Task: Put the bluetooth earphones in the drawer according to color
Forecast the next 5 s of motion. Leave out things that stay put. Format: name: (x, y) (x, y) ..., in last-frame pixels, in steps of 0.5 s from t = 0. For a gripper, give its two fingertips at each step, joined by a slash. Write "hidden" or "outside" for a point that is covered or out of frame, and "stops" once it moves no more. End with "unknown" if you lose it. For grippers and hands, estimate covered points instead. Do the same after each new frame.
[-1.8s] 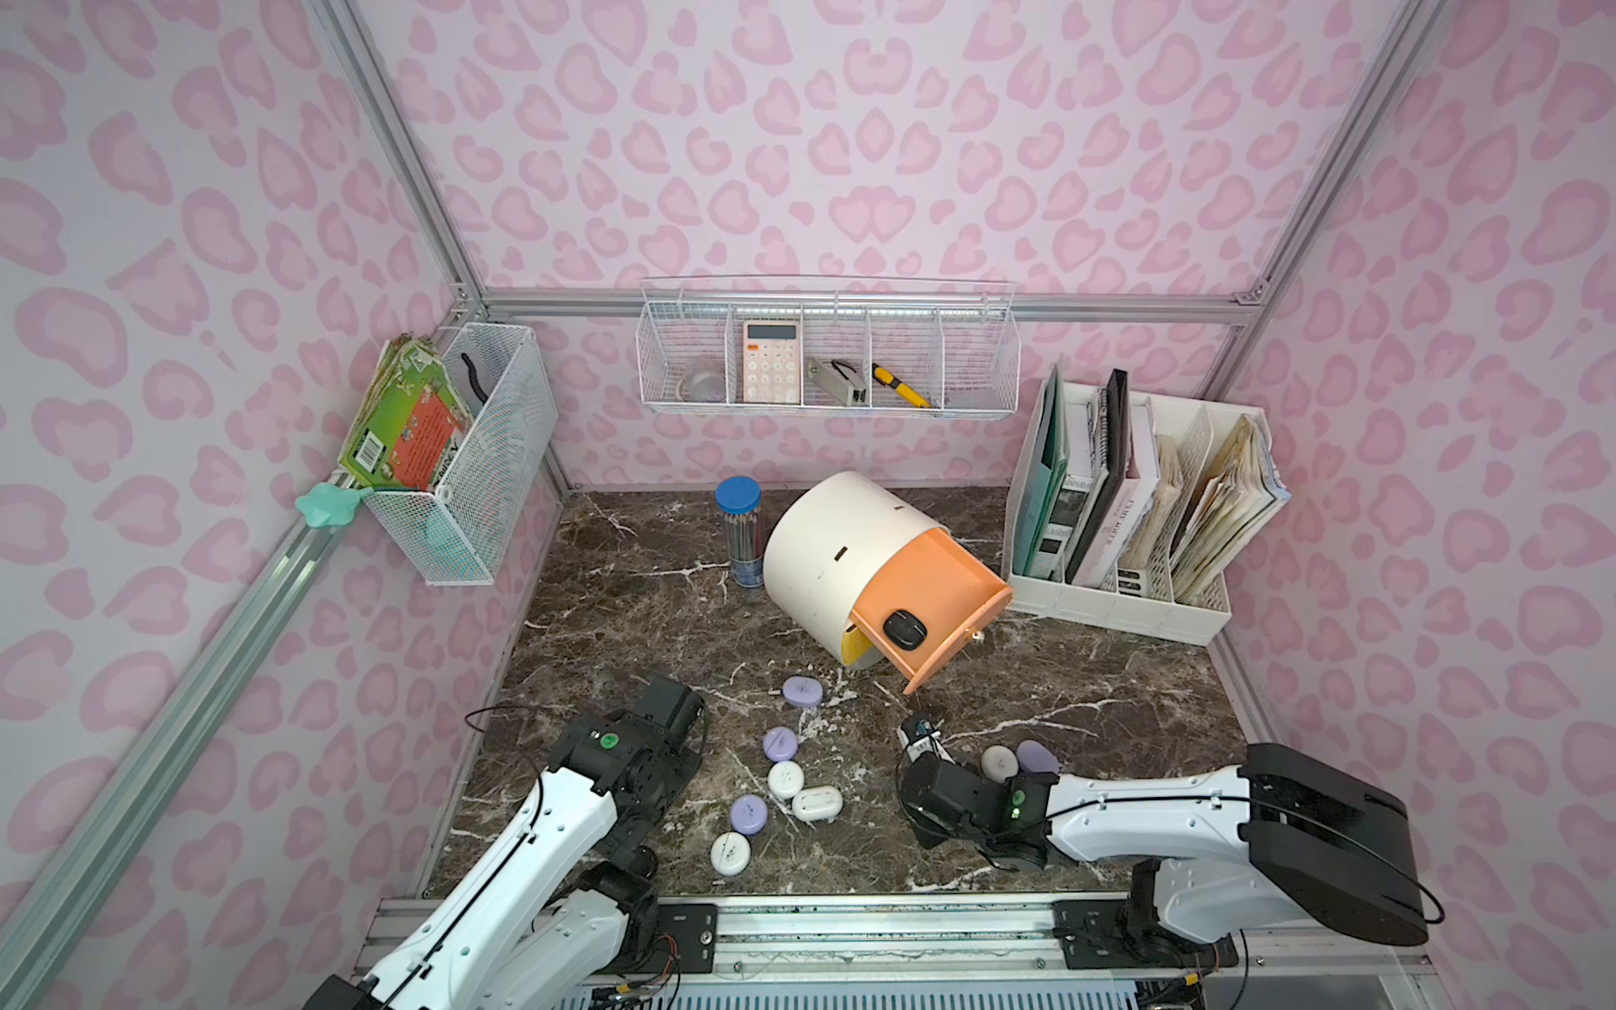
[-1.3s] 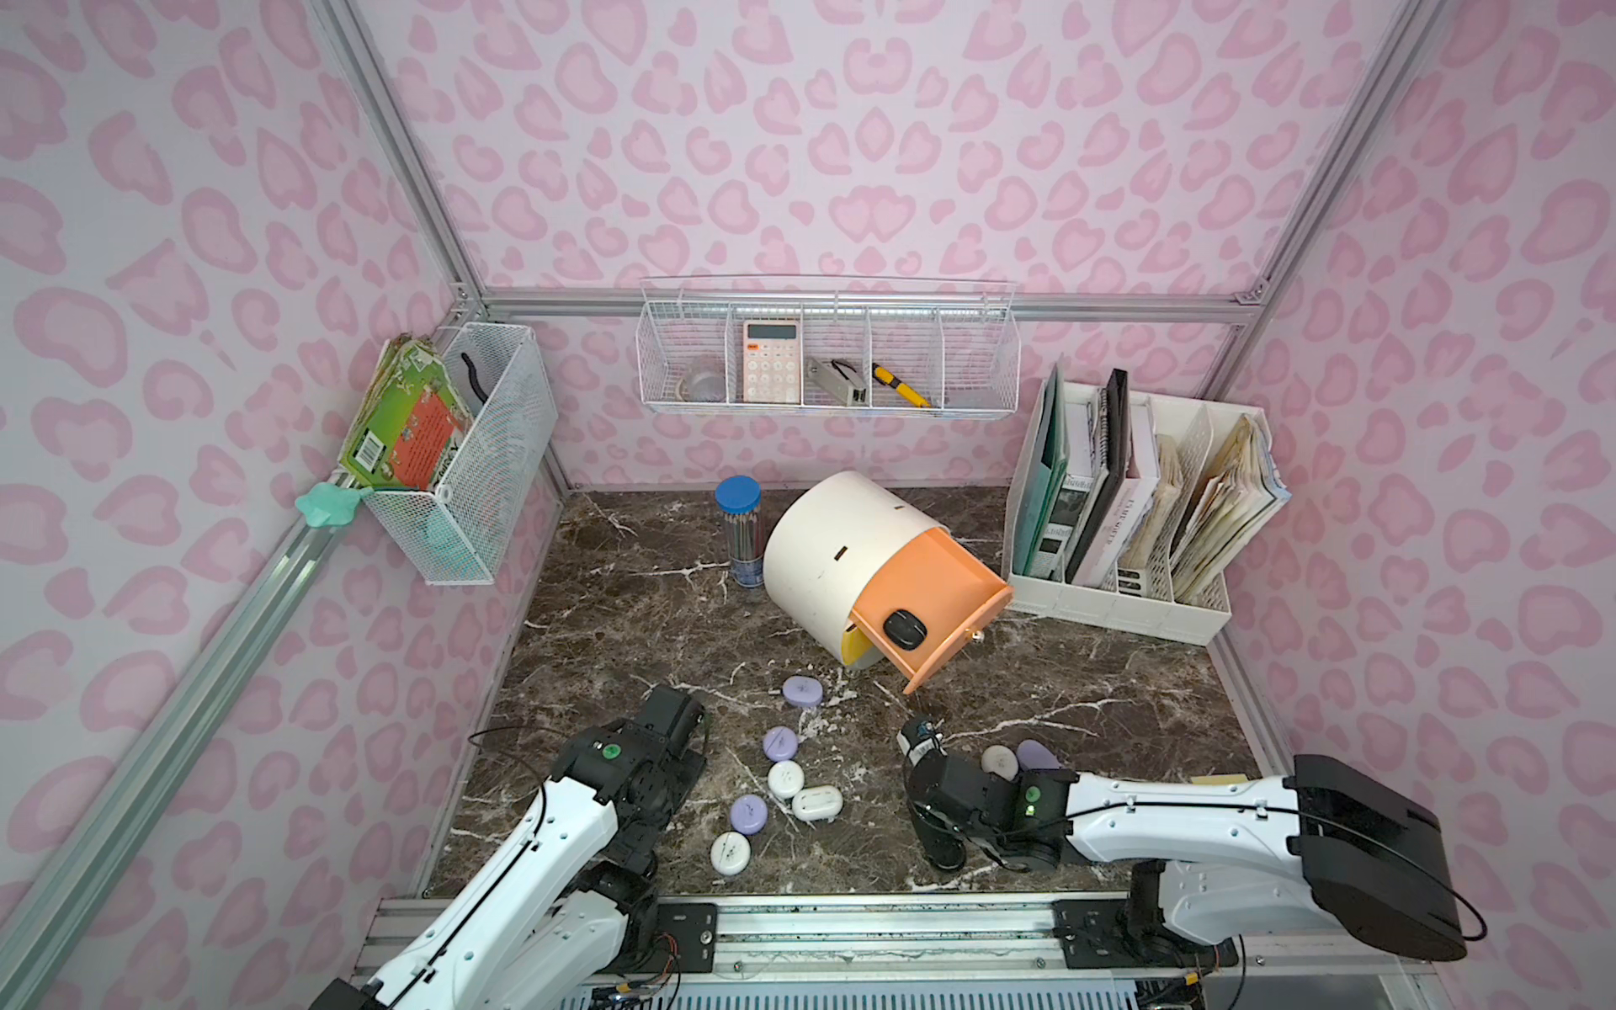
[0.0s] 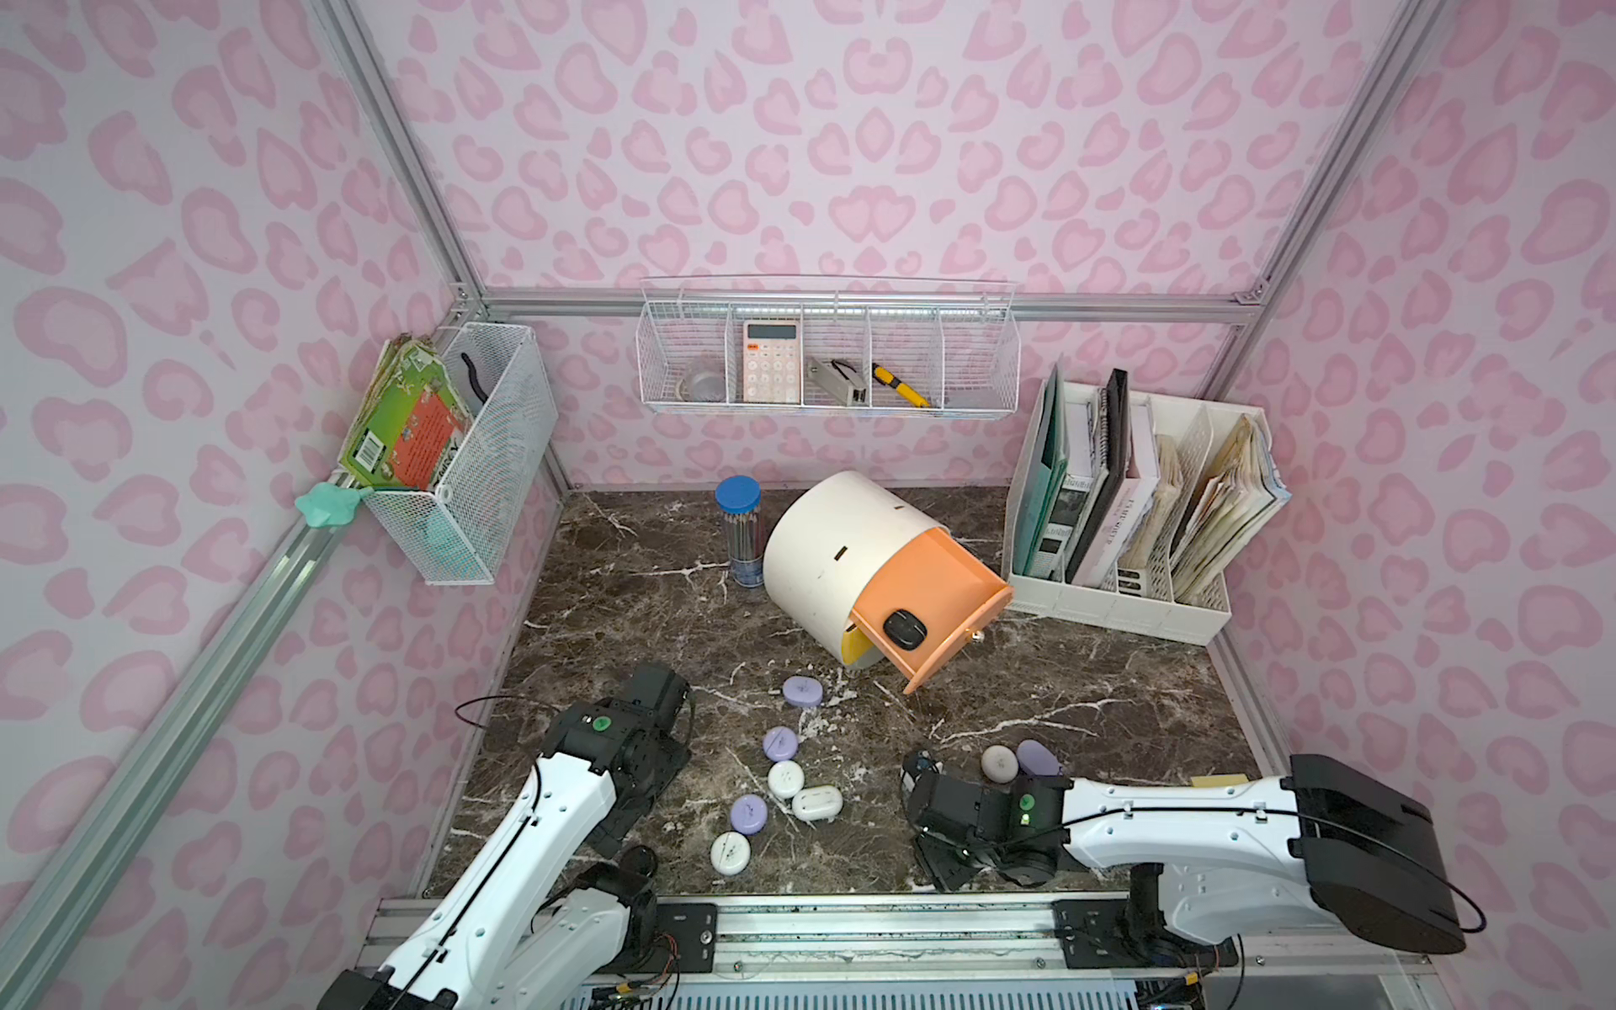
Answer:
black round earphone case: hidden hidden hidden hidden (912, 636) (924, 620) (935, 604) stops
robot's left gripper: (608, 834)/(661, 769) (608, 834)/(661, 769) (609, 830)/(661, 766) (607, 825)/(659, 761) (605, 816)/(657, 753) (598, 805)/(646, 743) (616, 806)/(661, 748) (633, 816)/(672, 764) (643, 802)/(674, 762) (638, 796)/(674, 754) (649, 784)/(673, 756)
robot's right gripper: (917, 861)/(952, 835) (934, 876)/(967, 851) (931, 861)/(957, 843) (900, 802)/(928, 784) (893, 634)/(921, 622) (931, 576)/(960, 567) (933, 562)/(980, 548) (965, 571)/(1013, 556) (973, 585)/(1021, 570) stops

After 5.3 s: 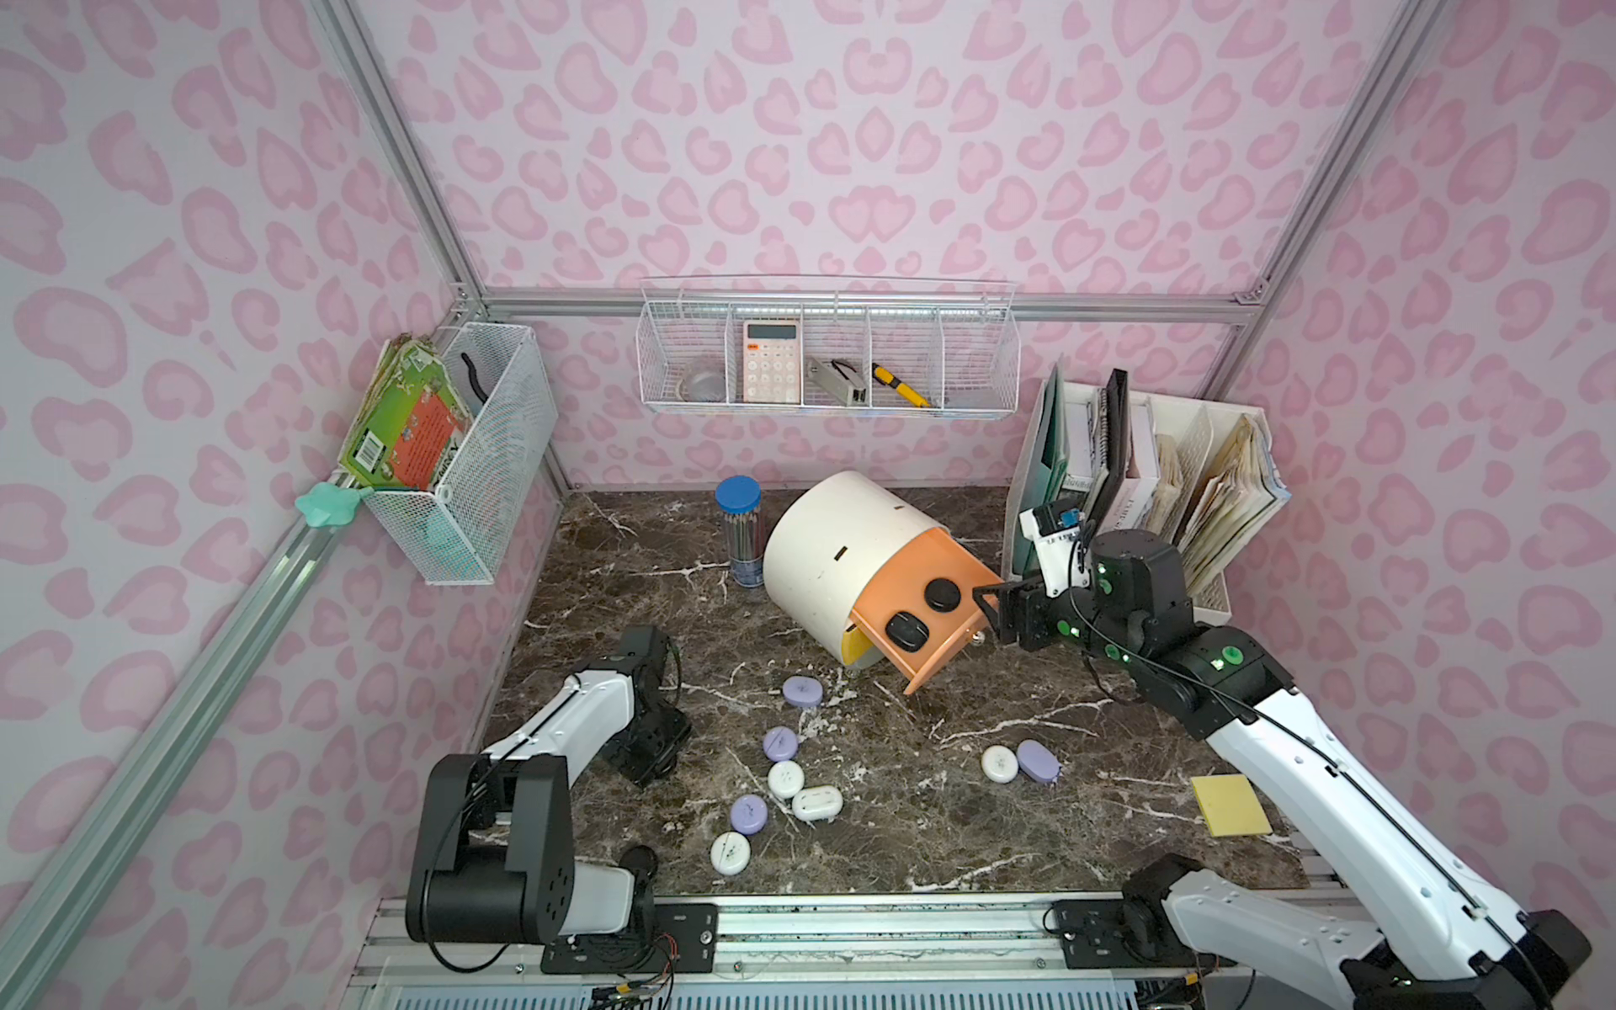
black round earphone case: (656, 763) hidden hidden hidden hidden hidden (901, 596) stops
robot's left gripper: (651, 778)/(676, 750) (686, 704)/(714, 678) (772, 635)/(806, 616) (885, 586)/(922, 576) (904, 573)/(940, 569) (890, 574)/(952, 568) (837, 588)/(910, 580) (656, 648)/(723, 610) (611, 660)/(678, 614) stops
robot's right gripper: (976, 591)/(1022, 577) (982, 614)/(1028, 601) (997, 617)/(1046, 606) (1003, 616)/(1053, 608) (1008, 619)/(1058, 612) (1003, 622)/(1052, 614) (964, 649)/(1004, 626) (856, 728)/(885, 684) (756, 804)/(774, 748) (693, 857)/(689, 798) (655, 880)/(646, 821)

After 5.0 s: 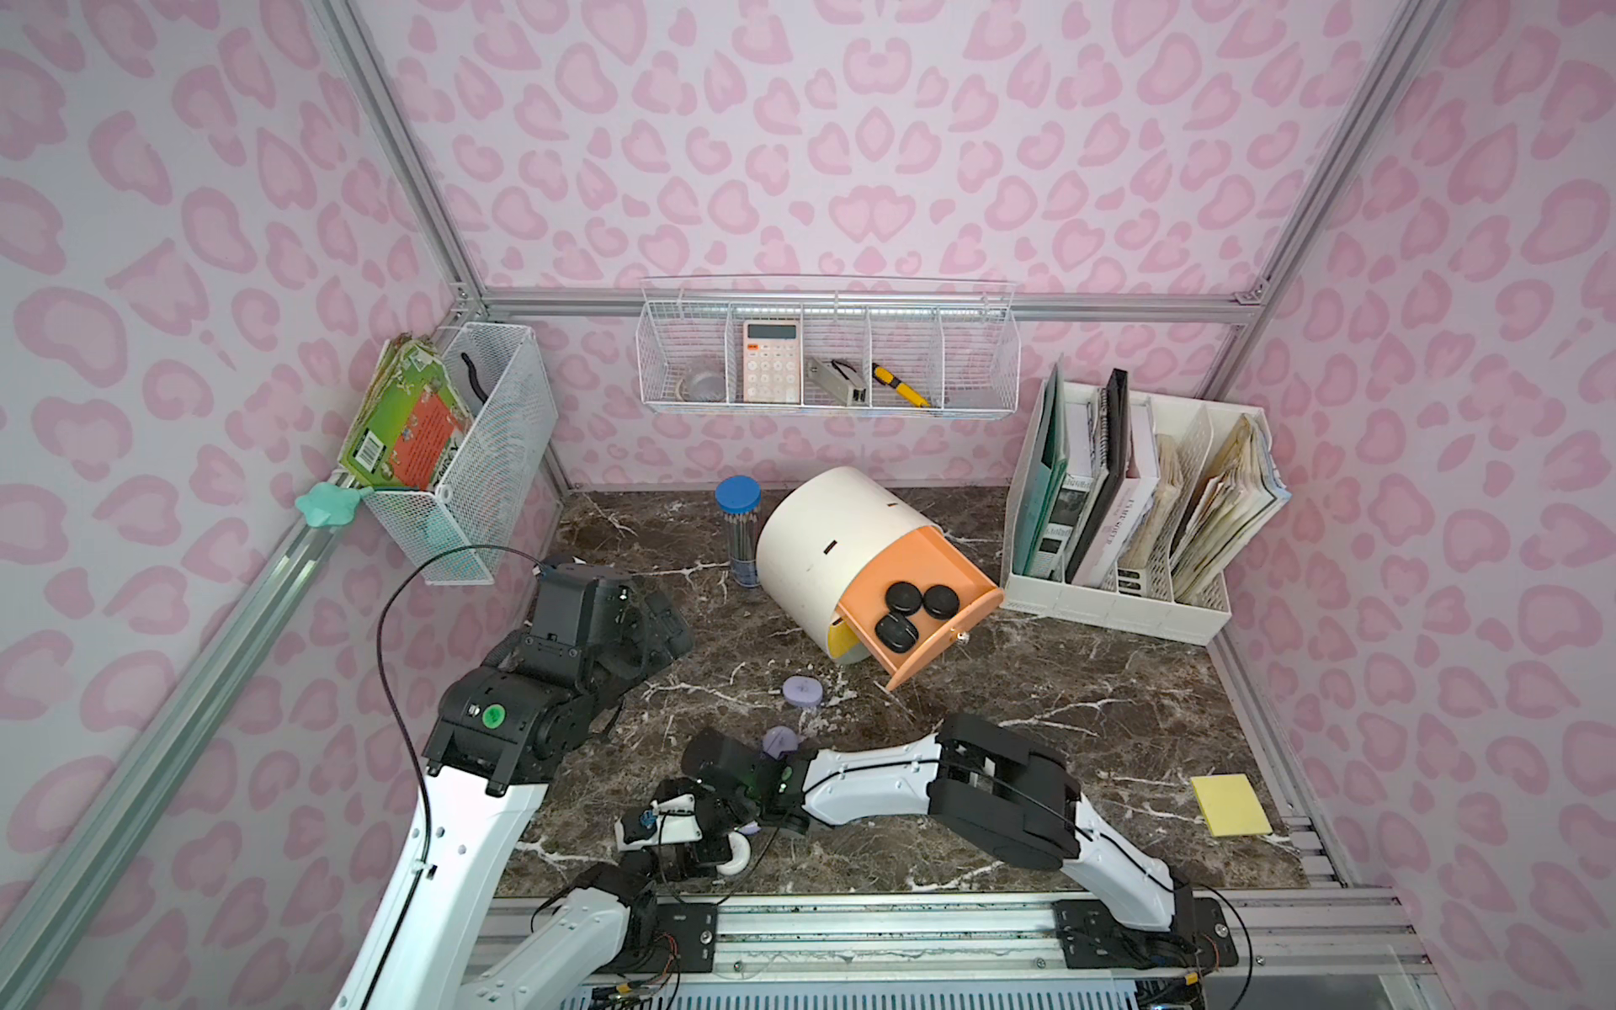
black round earphone case: (639, 864) (634, 864) (629, 843) (704, 755) (779, 681) (854, 607) (919, 546) (936, 543) (932, 554) (931, 565) (937, 571)
robot's left gripper: (612, 659)/(679, 614) (610, 659)/(677, 614) (611, 660)/(678, 615) (610, 661)/(678, 616) (611, 669)/(678, 624) (627, 677)/(692, 633) (649, 677)/(711, 635) (654, 677)/(716, 635) (662, 675)/(723, 634) (676, 668)/(735, 628) (713, 607)/(771, 572)
robot's right gripper: (653, 881)/(643, 822) (625, 879)/(619, 824) (616, 847)/(617, 817) (690, 763)/(700, 734) (709, 706)/(724, 676) (809, 584)/(833, 563) (912, 535)/(938, 524) (916, 540)/(940, 530) (906, 554)/(930, 542) (905, 546)/(946, 527) (952, 575)/(997, 557)

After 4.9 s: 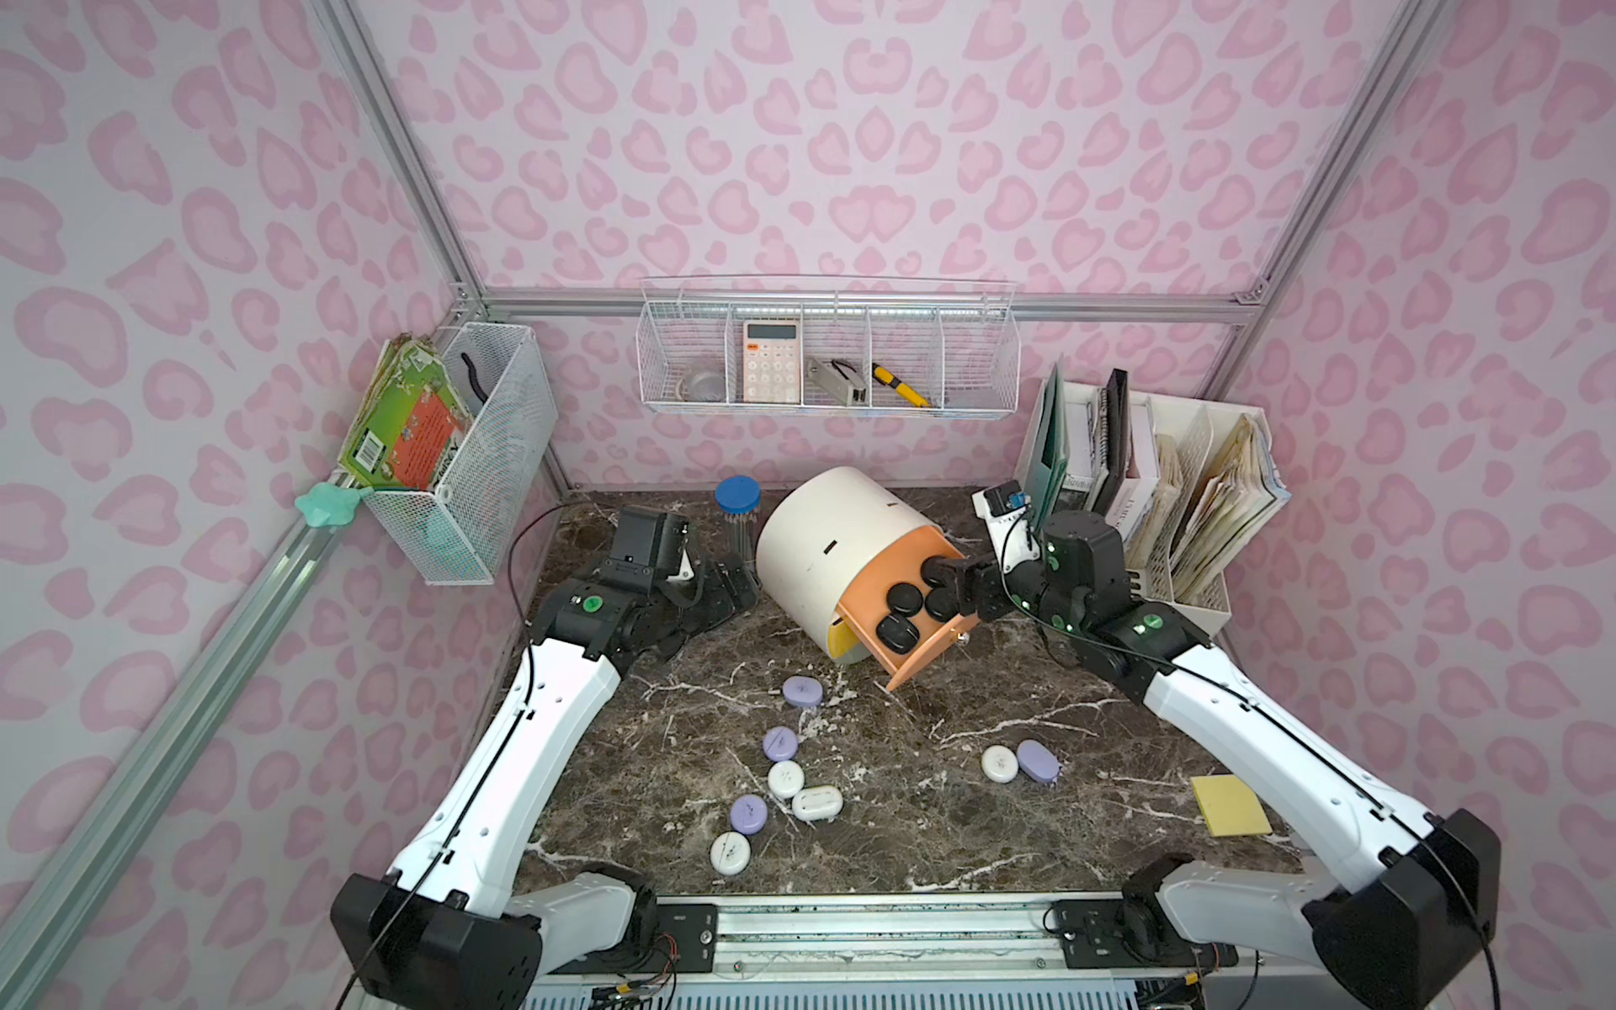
white rounded drawer cabinet: (843, 563) (843, 563) (843, 563) (843, 563) (850, 560) (857, 557) (858, 555) (867, 550) stops
orange drawer: (919, 603) (919, 603) (918, 601) (917, 599) (907, 587) (895, 571) (879, 555) (885, 548) stops
yellow drawer: (861, 601) (861, 601) (861, 601) (861, 601) (865, 597) (869, 592) (871, 588) (877, 580) stops
black oval earphone case: (896, 631) (896, 631) (895, 629) (894, 627) (881, 608) (869, 591) hidden hidden hidden hidden hidden
black round earphone case: (942, 603) (942, 603) (940, 601) (937, 599) (924, 579) (912, 561) hidden hidden hidden hidden hidden
black round earphone case: (904, 598) (904, 598) (902, 596) (899, 594) (890, 579) (881, 566) hidden hidden hidden hidden hidden
robot's left gripper: (703, 621)/(761, 584) (761, 549)/(819, 520) (782, 529)/(842, 509) (782, 536)/(842, 519) (788, 533)/(847, 516) (791, 532)/(849, 515) (793, 532)/(851, 515) (801, 536)/(862, 520) (792, 594)/(857, 582) (804, 598)/(870, 594) (804, 595)/(869, 591)
robot's right gripper: (938, 564)/(983, 545) (994, 623)/(1032, 613) (983, 647)/(1012, 639) (965, 620)/(988, 614) (945, 602)/(964, 597) (917, 576)/(936, 572) (890, 571)/(909, 568) (891, 576)/(912, 571) (934, 600)/(956, 598) (913, 591)/(929, 589) (902, 589)/(914, 589)

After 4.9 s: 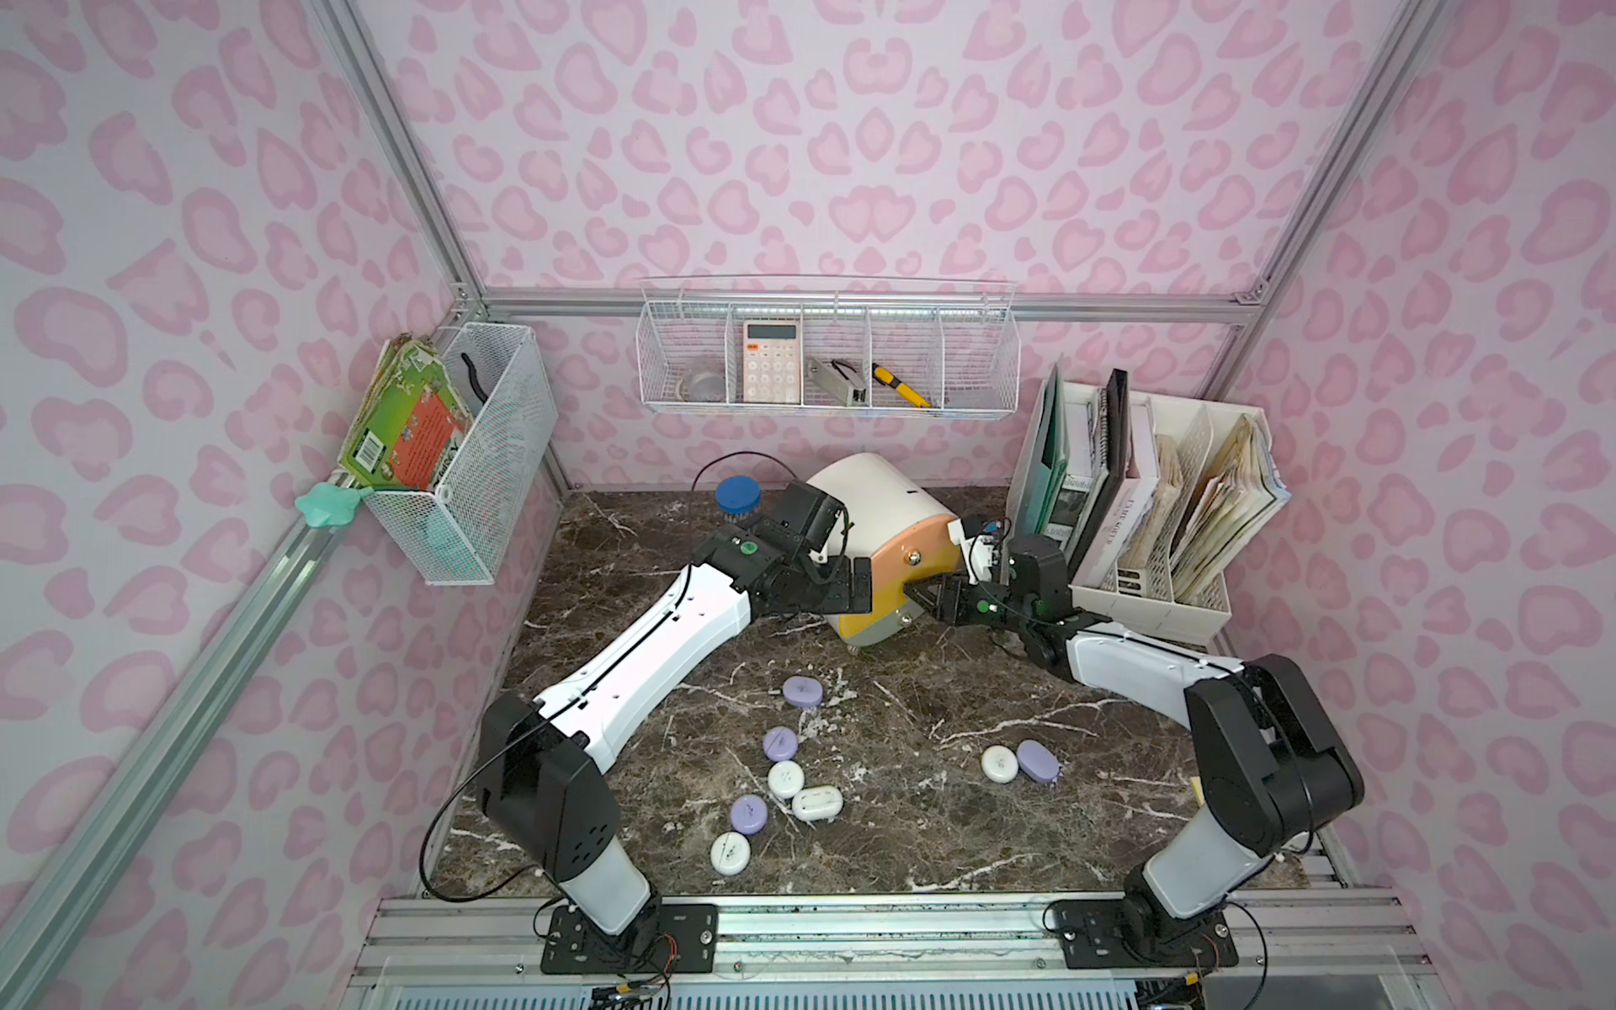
yellow drawer: (884, 576) (884, 576) (887, 578) (896, 589) (906, 601) (903, 600) stops
robot's left gripper: (804, 595)/(870, 592) (802, 595)/(868, 591) (799, 591)/(865, 587) (798, 577)/(864, 575) (794, 575)/(860, 572) (786, 563)/(850, 559) (798, 567)/(862, 560) (727, 667)/(794, 653) (669, 750)/(736, 720) (659, 765)/(724, 731) (661, 762)/(727, 728)
robot's right gripper: (904, 587)/(916, 587) (901, 588)/(913, 588) (901, 588)/(908, 588) (917, 608)/(924, 608) (931, 641)/(939, 641) (924, 639)/(939, 637) (918, 665)/(942, 655) (882, 759)/(905, 730) (832, 828)/(847, 773) (811, 828)/(827, 768) (818, 809)/(831, 773)

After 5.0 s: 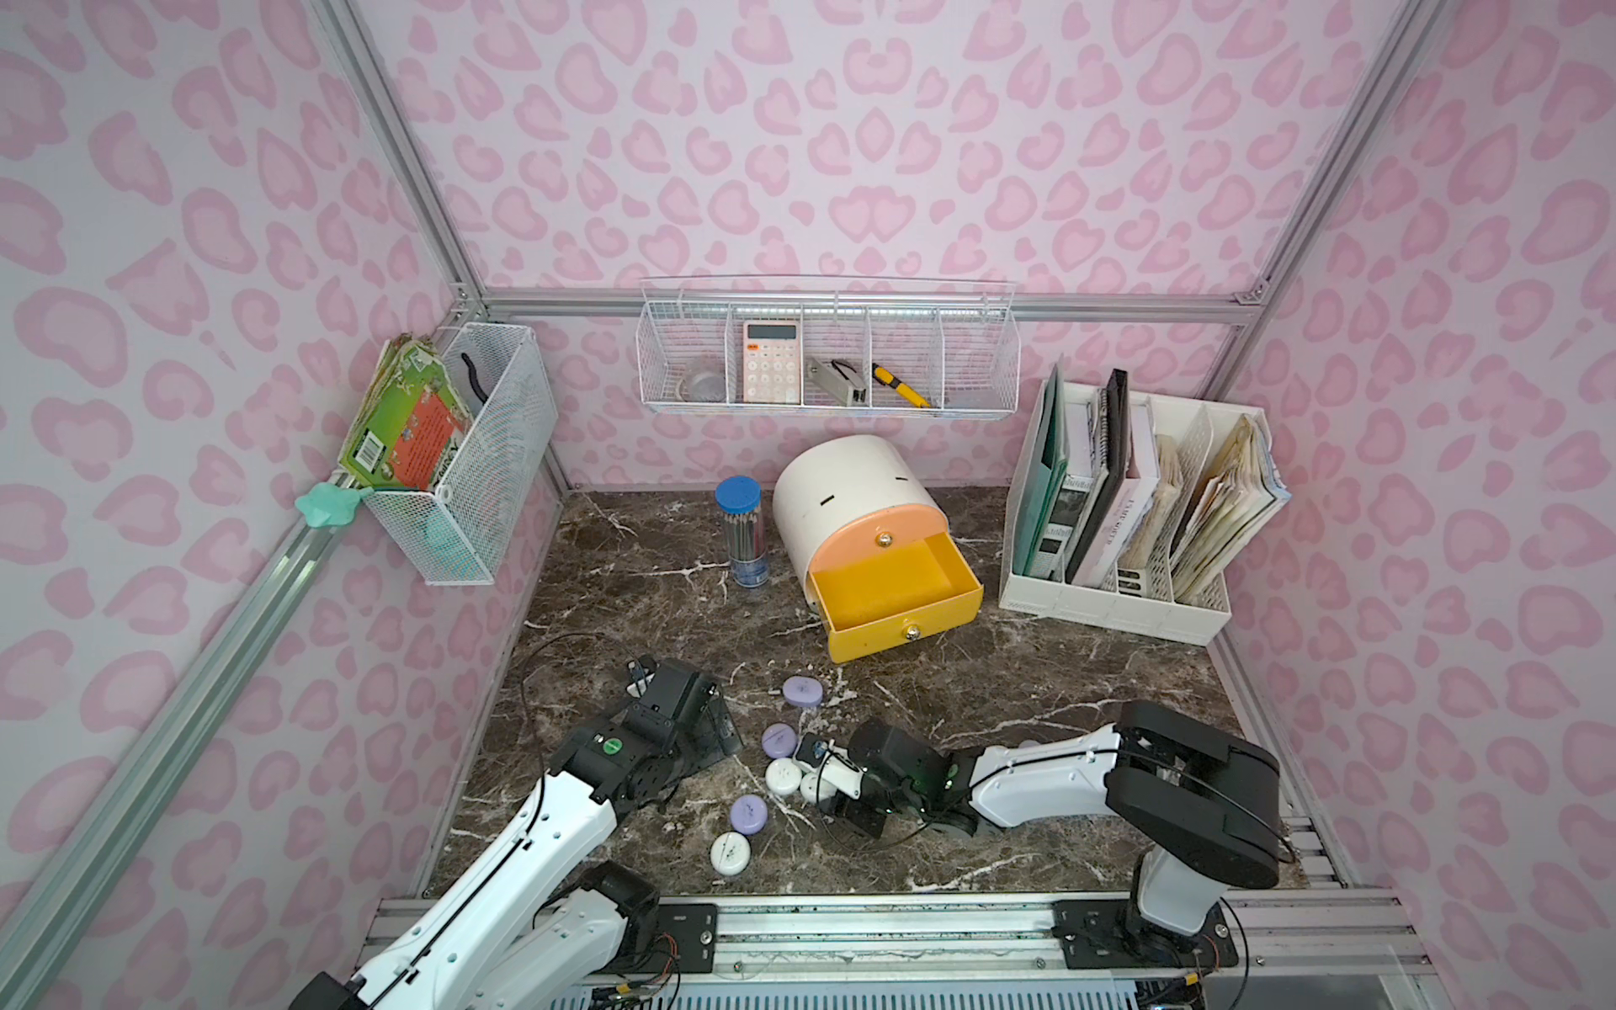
white oval earphone case: (821, 785) (836, 747) (894, 616) (925, 570) (933, 563) (926, 581) stops
white round earphone case: (730, 853) (730, 853) (730, 853) (730, 853) (730, 853) (730, 853) (730, 853) (730, 853) hidden (742, 848) (768, 831)
robot's left gripper: (661, 762)/(727, 728) (662, 760)/(727, 726) (662, 757)/(727, 722) (668, 748)/(732, 714) (669, 747)/(733, 713) (666, 763)/(729, 725) (662, 824)/(726, 785) (699, 851)/(764, 824) (707, 867)/(761, 846) (726, 861)/(764, 848) (764, 823)/(801, 812)
robot's right gripper: (818, 809)/(831, 773) (831, 768)/(843, 746) (883, 630)/(900, 614) (925, 544)/(945, 537) (922, 561)/(945, 553) (921, 555)/(953, 543) (938, 596)/(971, 583) (946, 601)/(981, 587) (950, 605)/(984, 592) (960, 606)/(995, 594) (967, 620)/(1002, 608)

